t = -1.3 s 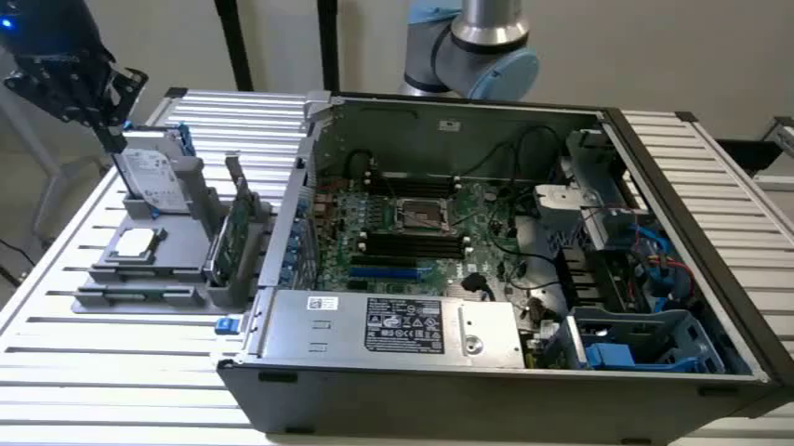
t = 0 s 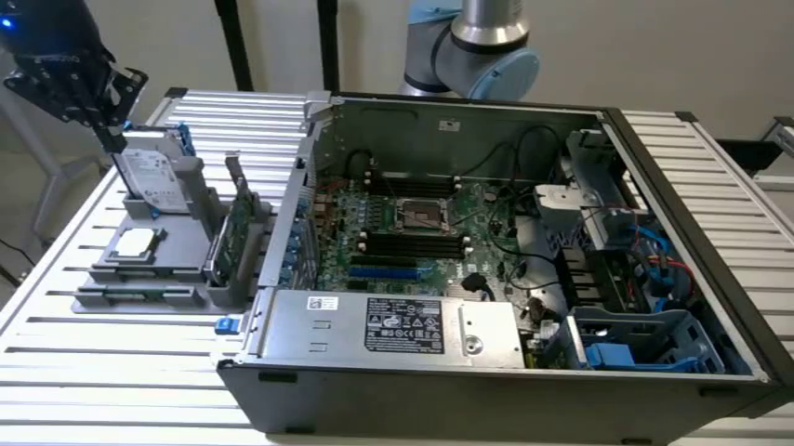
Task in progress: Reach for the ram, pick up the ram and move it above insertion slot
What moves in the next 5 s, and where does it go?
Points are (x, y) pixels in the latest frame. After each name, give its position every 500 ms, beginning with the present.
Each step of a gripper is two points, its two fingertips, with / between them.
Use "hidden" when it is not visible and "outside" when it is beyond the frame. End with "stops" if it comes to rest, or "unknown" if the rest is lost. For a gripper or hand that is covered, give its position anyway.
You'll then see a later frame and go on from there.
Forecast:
gripper: (119, 148)/(119, 148) (117, 151)/(117, 151) (110, 162)/(109, 162) (101, 176)/(101, 176) (100, 186)/(99, 186) (103, 192)/(103, 192) stops

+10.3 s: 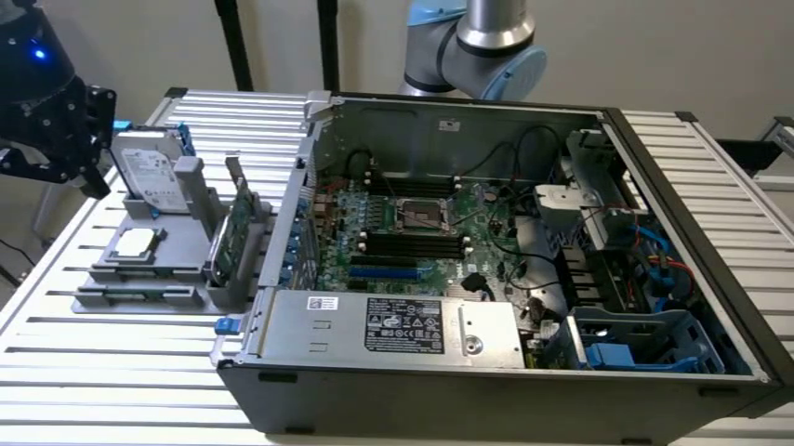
gripper: (102, 195)/(101, 195) (101, 195)/(101, 196) (101, 195)/(101, 196) (101, 196)/(100, 196) (100, 196)/(100, 196) (100, 195)/(100, 197) (103, 190)/(96, 204) (106, 195)/(97, 214) (107, 204)/(97, 223) (108, 213)/(98, 232) (109, 222)/(100, 241)

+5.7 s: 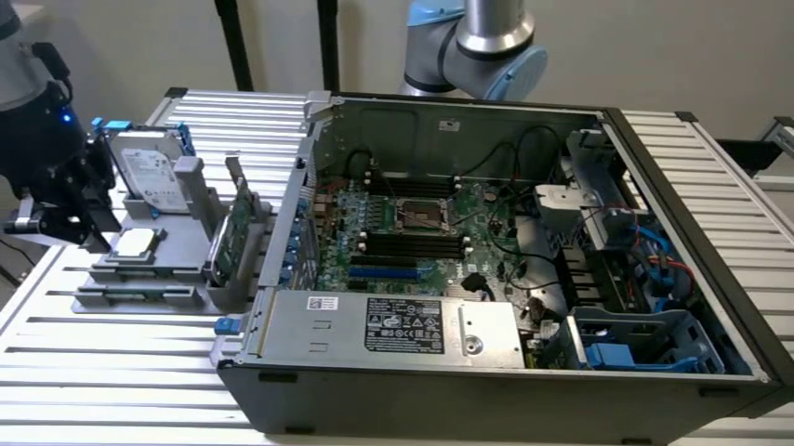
gripper: (113, 233)/(103, 253) (115, 241)/(106, 261) (118, 248)/(109, 268) (121, 254)/(112, 274) (126, 259)/(117, 279) (131, 264)/(123, 284) (135, 269)/(127, 289) (139, 273)/(131, 293) (142, 278)/(135, 298) (145, 282)/(138, 302) (149, 284)/(142, 303)

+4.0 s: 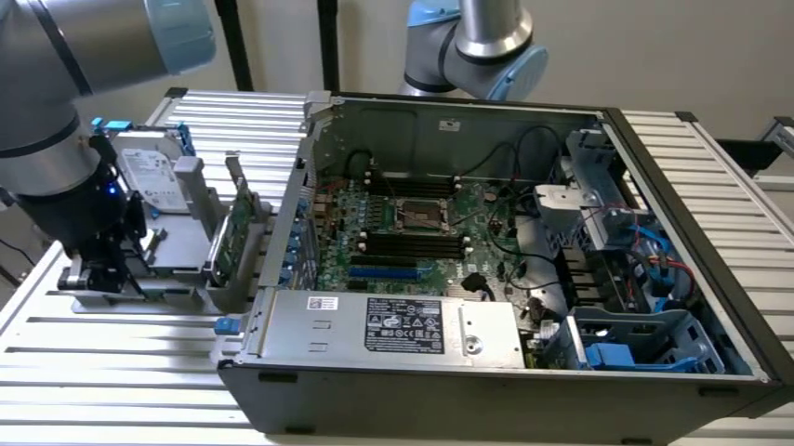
gripper: (142, 278)/(135, 298) (145, 282)/(138, 302) (149, 284)/(142, 303) (150, 285)/(143, 304) (149, 287)/(142, 306) stops

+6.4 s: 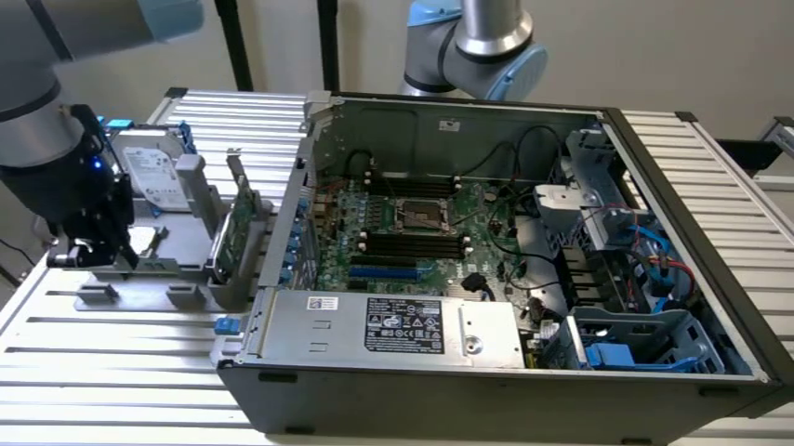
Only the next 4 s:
green RAM stick: (123, 265) (120, 253) (123, 239) (134, 224) (146, 209) (158, 194) (172, 180) (193, 169) (219, 167)
gripper: (131, 269)/(130, 271) (125, 257)/(124, 259) (129, 243)/(128, 246) (142, 229)/(141, 232) (158, 214)/(157, 217) (175, 198)/(174, 201) (193, 180)/(192, 183) (216, 169)/(215, 172) (242, 167)/(241, 169)

